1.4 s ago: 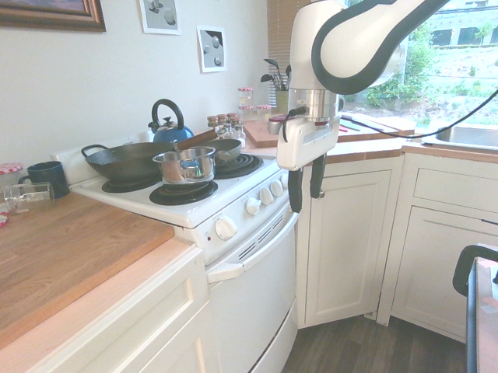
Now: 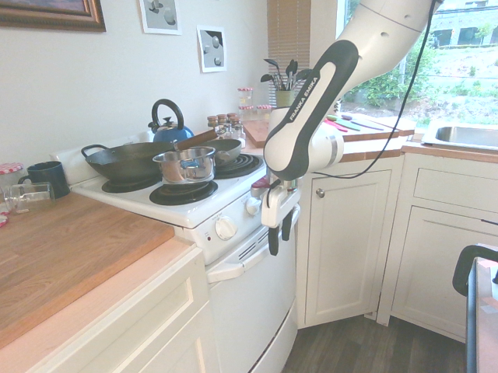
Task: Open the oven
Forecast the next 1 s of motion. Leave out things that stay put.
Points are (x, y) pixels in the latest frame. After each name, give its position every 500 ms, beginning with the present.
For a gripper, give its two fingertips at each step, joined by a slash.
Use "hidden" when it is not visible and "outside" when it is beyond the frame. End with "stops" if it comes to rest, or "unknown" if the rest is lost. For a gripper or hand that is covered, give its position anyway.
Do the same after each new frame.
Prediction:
robot gripper: (274, 255)/(286, 240) (254, 252)/(271, 239) (264, 258)/(280, 244)

